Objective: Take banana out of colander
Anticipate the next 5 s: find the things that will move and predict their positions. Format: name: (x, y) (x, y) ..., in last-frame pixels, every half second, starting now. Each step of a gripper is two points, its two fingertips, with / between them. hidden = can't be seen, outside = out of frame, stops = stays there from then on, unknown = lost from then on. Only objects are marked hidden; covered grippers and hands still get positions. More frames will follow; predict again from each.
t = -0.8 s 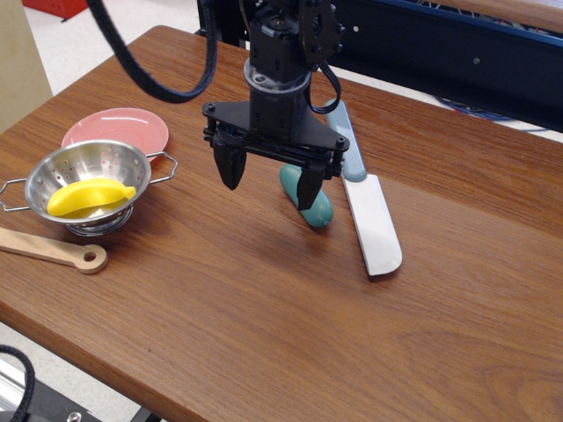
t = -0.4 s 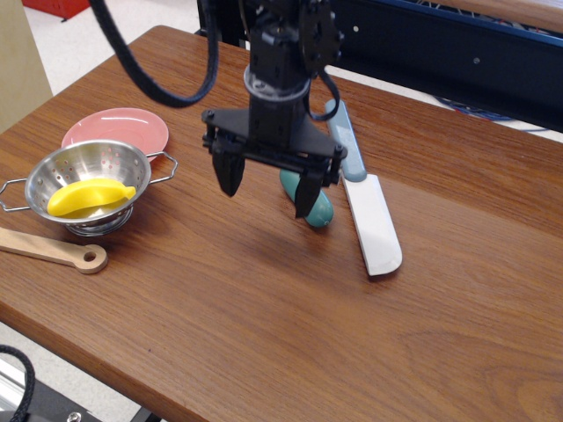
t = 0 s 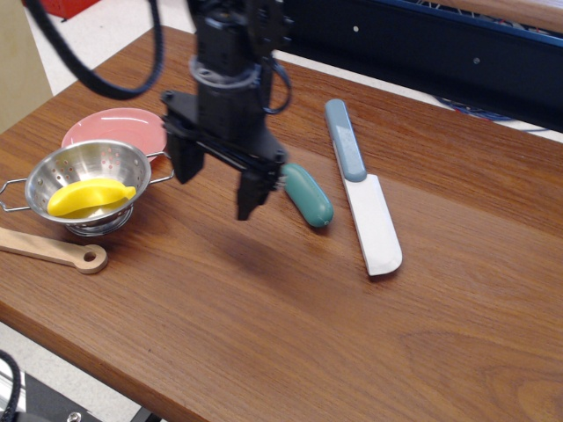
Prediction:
yellow toy banana: (90, 195) (90, 195) (90, 195) (90, 195) (90, 195) (90, 195) (93, 196) (99, 183) (126, 129) (170, 92) (202, 87)
black robot gripper: (184, 182)/(243, 219) (132, 173)/(173, 211) (80, 164)/(103, 202) (80, 164)/(102, 203) (82, 168)/(103, 206) (86, 177)/(106, 211) (92, 192)/(104, 210) (96, 178)/(109, 196) (116, 130)/(135, 143) (153, 94)/(177, 104) (188, 88)/(213, 96)

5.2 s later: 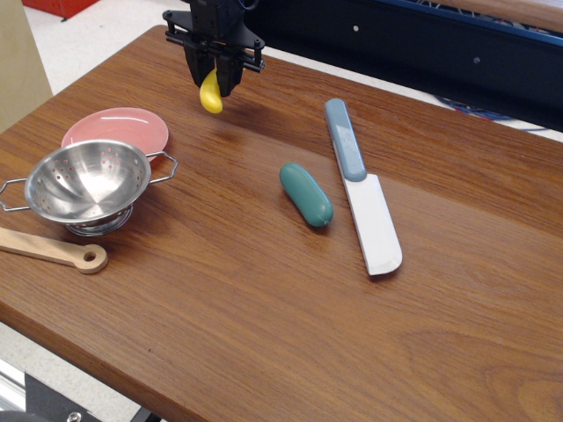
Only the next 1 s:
yellow toy banana: (213, 88) (206, 90) (203, 95)
black robot gripper: (201, 88)/(225, 96) (192, 87)/(219, 96) (179, 92)/(220, 109)

